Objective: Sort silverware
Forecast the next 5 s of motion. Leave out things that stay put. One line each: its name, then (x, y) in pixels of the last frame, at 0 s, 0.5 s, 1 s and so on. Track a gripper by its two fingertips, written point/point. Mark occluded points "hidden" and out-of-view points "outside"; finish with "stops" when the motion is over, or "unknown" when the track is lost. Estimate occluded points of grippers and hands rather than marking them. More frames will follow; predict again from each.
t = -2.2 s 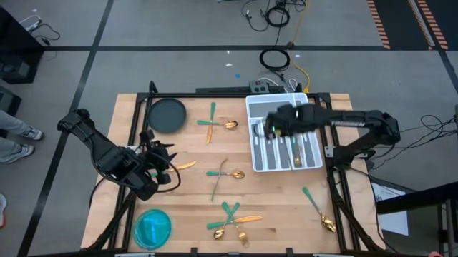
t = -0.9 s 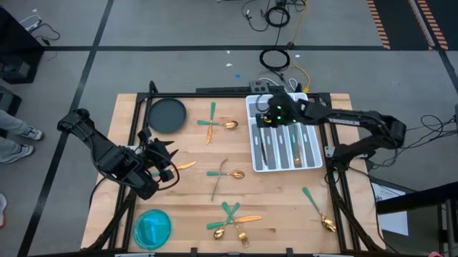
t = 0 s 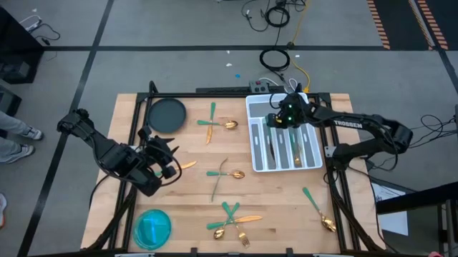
robot's left gripper: (175, 138)/(179, 146) (175, 138)/(179, 145) (175, 138)/(179, 145) (175, 138)/(179, 145) (175, 136)/(179, 144) (182, 148)/(185, 156) (181, 158)/(183, 167) (174, 162)/(175, 171) (173, 162)/(174, 171) (173, 161)/(173, 170) (172, 158)/(173, 167)
robot's right gripper: (266, 124)/(266, 124) (264, 125)/(264, 125) (266, 126)/(266, 126) (265, 124)/(269, 124) (302, 161)/(305, 159) (275, 202)/(277, 199) (243, 220)/(244, 213) (229, 226)/(236, 217) (233, 230)/(241, 222) (232, 235)/(240, 228) (242, 229)/(243, 228)

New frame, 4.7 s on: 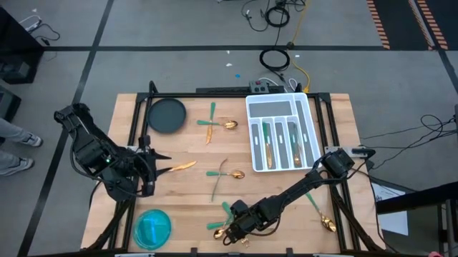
gold fork with green handle: (235, 225) (238, 225) (247, 202) (273, 172) (296, 149) (302, 142) (303, 142) (304, 140) (301, 141) (297, 144) (295, 144)
robot's left gripper: (172, 159)/(173, 168) (172, 158)/(173, 167) (172, 156)/(173, 166) (173, 155)/(174, 164) (174, 153)/(176, 162) (180, 143)/(183, 152) (181, 136)/(185, 145) (182, 132)/(186, 140) stops
robot's right gripper: (239, 231)/(244, 227) (240, 229)/(240, 229) (247, 212)/(247, 212) (279, 166)/(279, 166) (291, 148)/(291, 148) (309, 138)/(309, 138) (306, 139)/(306, 139) (302, 144)/(302, 144) (299, 145)/(299, 145) (295, 148)/(295, 148) (291, 144)/(297, 145)

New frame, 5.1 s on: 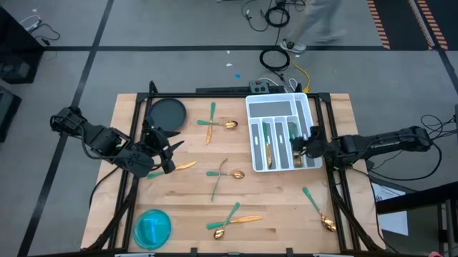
gold spoon with green handle: (218, 124) (218, 124) (218, 124) (218, 124) (218, 124) (217, 125) (221, 122) (234, 127) (248, 135) (256, 140) (257, 144)
robot's left gripper: (181, 132)/(185, 140) (194, 110)/(199, 117) (217, 100)/(220, 107) (218, 113)/(219, 119) (218, 121)/(218, 126) (217, 126)/(217, 126) (221, 117)/(221, 117) (244, 117)/(243, 117) (256, 129)/(256, 129) (256, 137)/(255, 137) (257, 140)/(256, 140)
robot's right gripper: (289, 139)/(295, 140) (310, 99)/(316, 94) (314, 106)/(319, 100) (313, 110)/(317, 103) (313, 111)/(317, 104) (313, 110)/(316, 103) (319, 109)/(321, 102) (323, 104)/(325, 97) (324, 103)/(325, 96) (323, 106)/(324, 99) (323, 109)/(323, 101)

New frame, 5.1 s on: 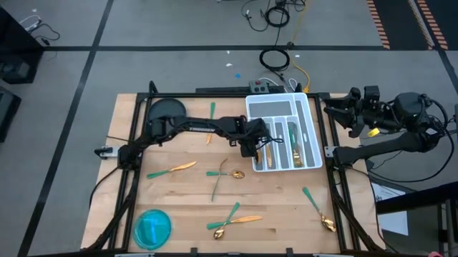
robot's left gripper: (257, 141)/(256, 141) (258, 142)/(256, 143) (260, 143)/(258, 144) (266, 135)/(262, 137) (228, 68)/(232, 72) (186, 104)/(189, 108) (164, 141)/(167, 145) (167, 168)/(169, 173) (163, 174)/(163, 179) (166, 169)/(167, 173) (168, 171)/(169, 175)

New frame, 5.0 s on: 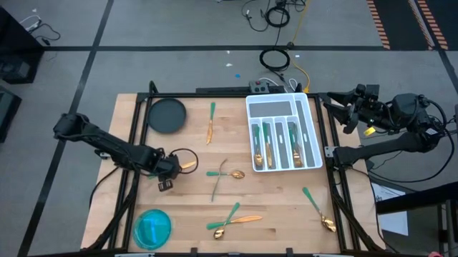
gold knife with green handle: (172, 170) (170, 168) (170, 168) (169, 167) (168, 166) (172, 166) (187, 156) (213, 118) (247, 119) (258, 130) (269, 141)
robot's left gripper: (168, 171)/(169, 175) (171, 169)/(172, 173) (162, 167)/(166, 173) (164, 166)/(169, 173) (164, 168)/(165, 170) (169, 168)/(170, 169) (187, 156)/(188, 156) (214, 117)/(214, 118) (247, 116)/(247, 117) (265, 126)/(265, 126) (270, 136)/(269, 136)

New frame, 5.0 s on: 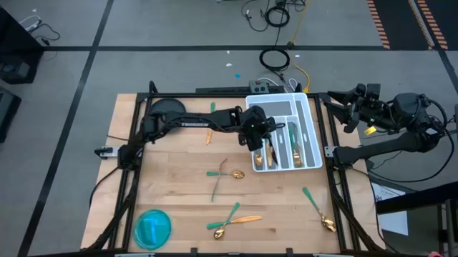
robot's left gripper: (270, 136)/(269, 136) (272, 139)/(271, 139) (270, 144)/(269, 144) (269, 139)/(269, 139) (268, 138)/(268, 138) (268, 142)/(268, 142) (267, 144)/(267, 144) (269, 145)/(267, 146) (269, 144)/(267, 145) (267, 135)/(265, 136) (262, 135)/(260, 136)

